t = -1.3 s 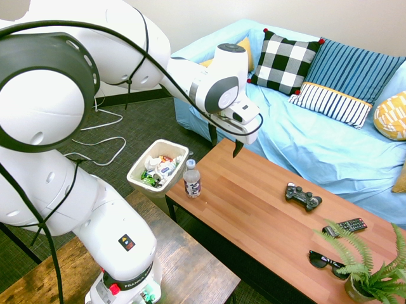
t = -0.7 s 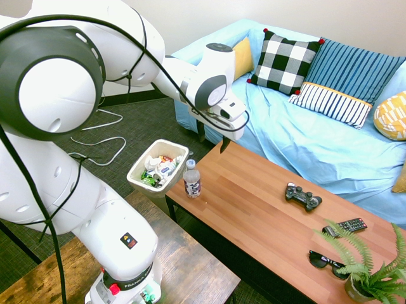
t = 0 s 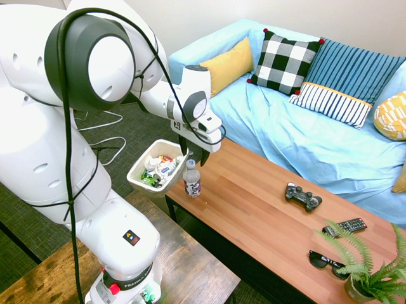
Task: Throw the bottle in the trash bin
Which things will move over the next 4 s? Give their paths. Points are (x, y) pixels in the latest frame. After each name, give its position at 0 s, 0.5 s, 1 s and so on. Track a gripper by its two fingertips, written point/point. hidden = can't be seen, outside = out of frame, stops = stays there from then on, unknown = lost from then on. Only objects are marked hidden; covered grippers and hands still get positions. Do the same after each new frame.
clear plastic bottle with purple label: (192, 180) (192, 180) (192, 180) (189, 170) (183, 153) (177, 136) (168, 136) (160, 144) (160, 148)
gripper: (202, 163)/(186, 153) (198, 171)/(183, 161) (201, 173)/(186, 163) (197, 172)/(186, 165) (194, 168)/(188, 164) (178, 123)/(173, 121) (158, 125)/(153, 123) (156, 137)/(152, 136) (157, 137)/(152, 136)

